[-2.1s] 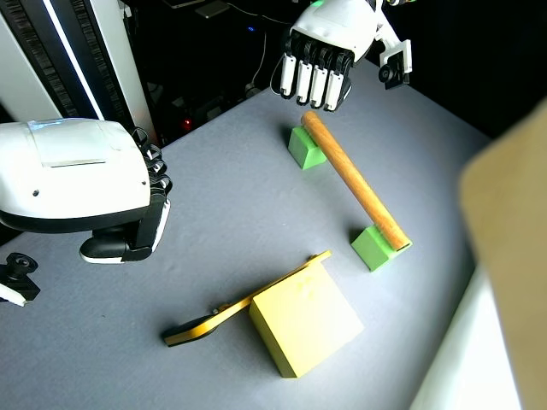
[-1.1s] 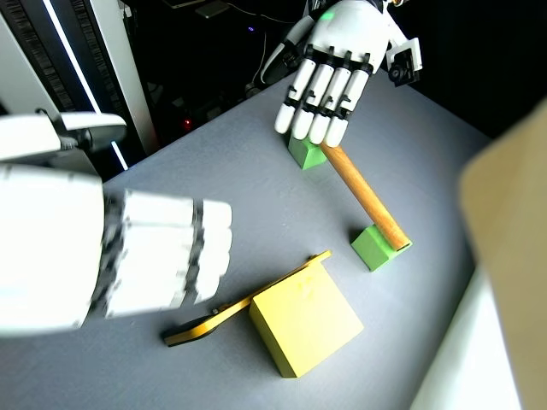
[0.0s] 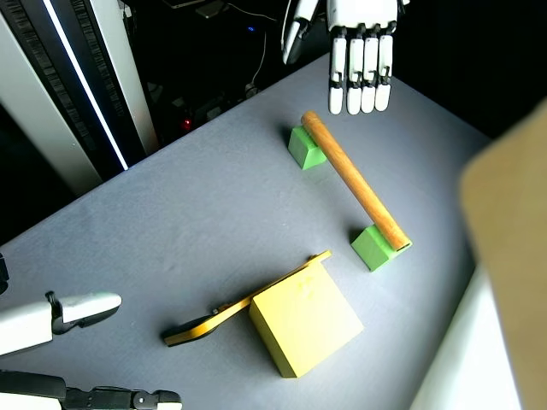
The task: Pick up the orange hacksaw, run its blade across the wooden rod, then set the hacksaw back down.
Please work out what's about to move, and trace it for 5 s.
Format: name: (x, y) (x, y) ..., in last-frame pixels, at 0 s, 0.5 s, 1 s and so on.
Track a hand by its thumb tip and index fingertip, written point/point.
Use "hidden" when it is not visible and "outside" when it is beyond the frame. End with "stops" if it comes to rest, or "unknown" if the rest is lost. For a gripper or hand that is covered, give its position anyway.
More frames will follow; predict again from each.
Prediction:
orange hacksaw with black handle: (244, 300) (244, 300) (244, 300) (244, 300) (244, 300) (244, 300) (244, 300) (244, 300) (235, 296) (224, 291) (232, 279)
left robot hand: (121, 300)/(180, 401) (128, 293)/(197, 382) (137, 288)/(213, 368) (156, 291)/(225, 373) (174, 290)/(238, 370) (192, 289)/(252, 365) (205, 285)/(263, 359) (212, 286)/(266, 356) (210, 290)/(249, 333) (206, 295)/(227, 305) (211, 286)/(229, 292)
right robot hand: (287, 63)/(335, 114) (275, 62)/(315, 115) (264, 64)/(298, 118) (261, 76)/(296, 130) (260, 80)/(295, 133) stops

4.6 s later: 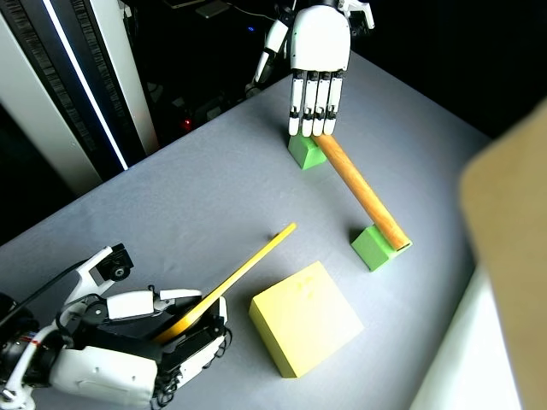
orange hacksaw with black handle: (221, 290) (235, 276) (248, 262) (262, 249) (286, 229) (310, 209) (325, 200) (338, 194) (357, 184) (354, 184) (335, 203)
left robot hand: (205, 296)/(222, 300) (212, 284)/(231, 290) (219, 272)/(240, 281) (227, 261)/(250, 272) (255, 239)/(276, 248) (284, 218)/(302, 225) (299, 209)/(316, 216) (311, 203)/(327, 211) (329, 196)/(345, 202) (324, 195)/(340, 201) (304, 208)/(320, 216)

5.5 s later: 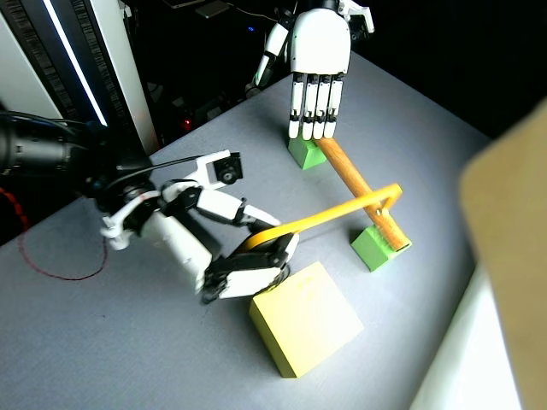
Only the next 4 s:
orange hacksaw with black handle: (313, 227) (268, 239) (230, 244) (225, 232) (227, 240) (232, 257) (235, 263) stops
left robot hand: (281, 225)/(297, 235) (237, 236)/(249, 246) (200, 241)/(210, 252) (199, 233)/(210, 241) (197, 224)/(215, 262) (186, 179)/(235, 265) (158, 126)/(245, 189) (136, 135)/(207, 149) (149, 157)/(174, 173)
right robot hand: (258, 86)/(293, 138) (258, 86)/(293, 138) (257, 86)/(293, 138) (257, 86)/(293, 138) (257, 86)/(293, 138) (256, 86)/(292, 138) (254, 83)/(285, 137) (255, 79)/(264, 122) (261, 81)/(245, 105)

